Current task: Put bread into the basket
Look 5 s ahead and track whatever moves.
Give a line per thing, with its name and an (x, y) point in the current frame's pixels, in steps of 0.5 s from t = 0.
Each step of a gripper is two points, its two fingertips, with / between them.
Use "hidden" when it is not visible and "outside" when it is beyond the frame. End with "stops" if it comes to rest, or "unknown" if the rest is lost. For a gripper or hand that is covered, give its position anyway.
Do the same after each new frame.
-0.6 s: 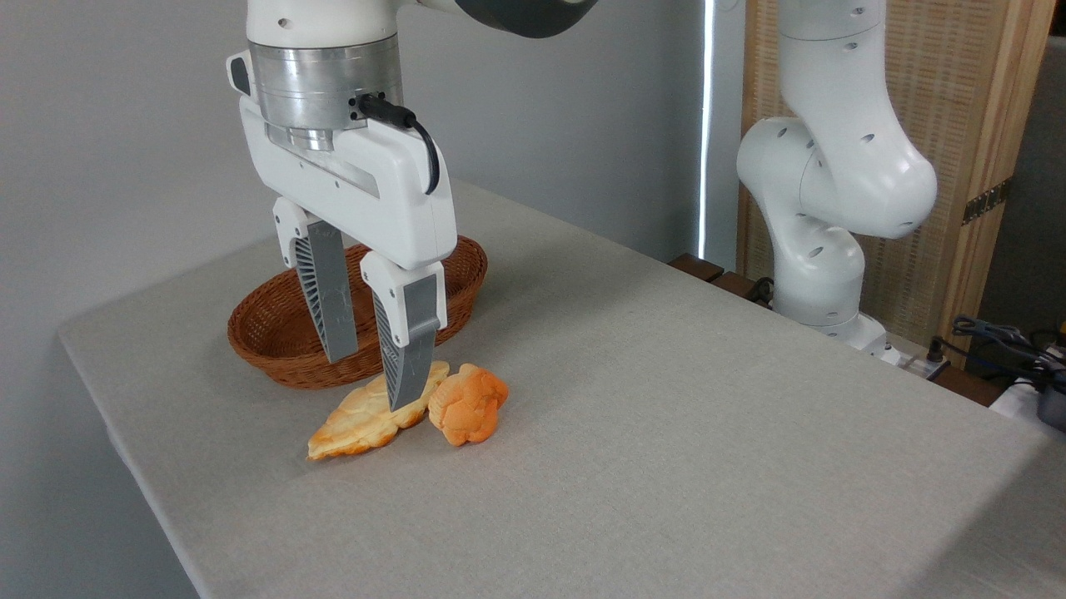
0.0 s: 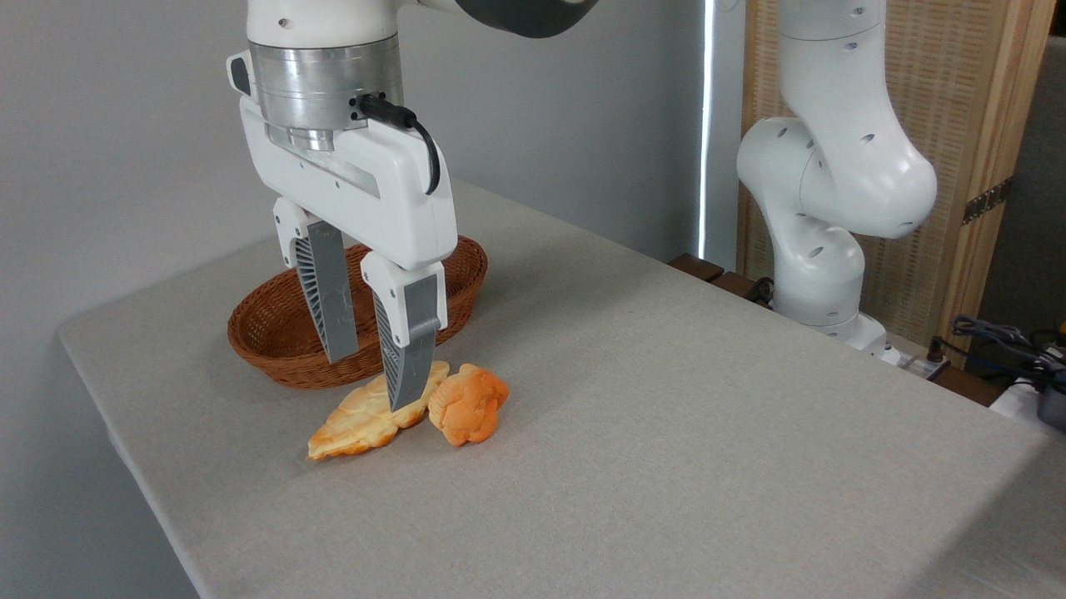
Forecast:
round orange bread roll: (468, 404) (468, 404) (468, 404) (468, 404) (468, 404) (468, 404) (468, 404) (467, 404) (465, 403) (460, 396) (386, 323)
robot gripper: (403, 404)/(341, 358) (413, 402)/(350, 356) (422, 401)/(359, 354) (429, 400)/(368, 354) (431, 401)/(375, 356) (456, 390)/(408, 346) (487, 400)/(448, 366) (484, 407)/(452, 379) (472, 413)/(446, 389) (456, 394)/(440, 378) (386, 315)/(369, 303)

